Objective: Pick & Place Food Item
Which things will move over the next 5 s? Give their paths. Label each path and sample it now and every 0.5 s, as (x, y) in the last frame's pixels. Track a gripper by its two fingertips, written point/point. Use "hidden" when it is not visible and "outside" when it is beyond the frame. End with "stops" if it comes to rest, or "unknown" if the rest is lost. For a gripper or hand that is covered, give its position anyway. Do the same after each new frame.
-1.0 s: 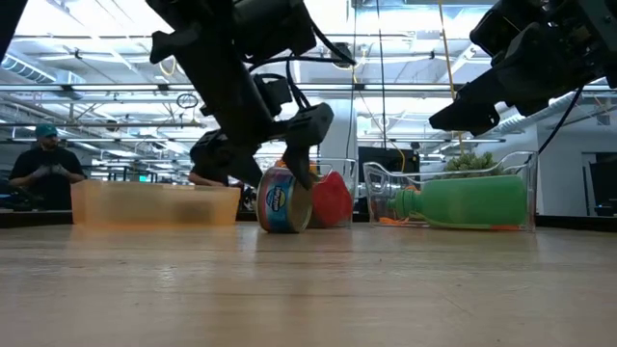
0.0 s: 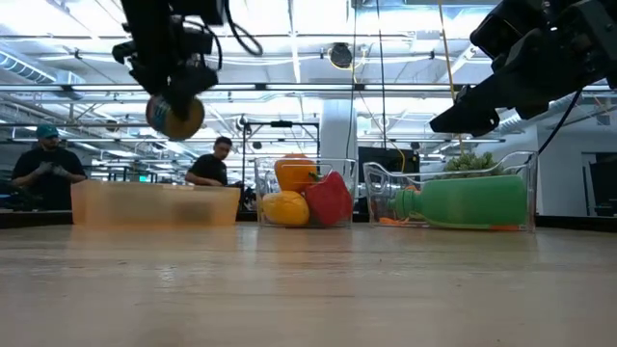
blue-labeled tuna can: (174, 116) (180, 150) (186, 181) (190, 186) stops
robot's left gripper: (172, 111)/(187, 119) (182, 159)/(191, 170) (183, 177)/(191, 189) (180, 181)/(196, 203) (183, 164)/(200, 175) (202, 32)/(209, 11) (170, 34)/outside (166, 96)/(154, 72) (162, 97)/(144, 73) stops
robot's right gripper: (451, 119)/(427, 138) (445, 123)/(424, 141) (447, 127)/(426, 145) (447, 127)/(426, 145) (447, 127)/(426, 145) (505, 88)/(464, 122) (511, 61)/(483, 87) (501, 64)/(482, 86) (509, 78)/(482, 101) (517, 89)/(485, 110) (517, 89)/(485, 110)

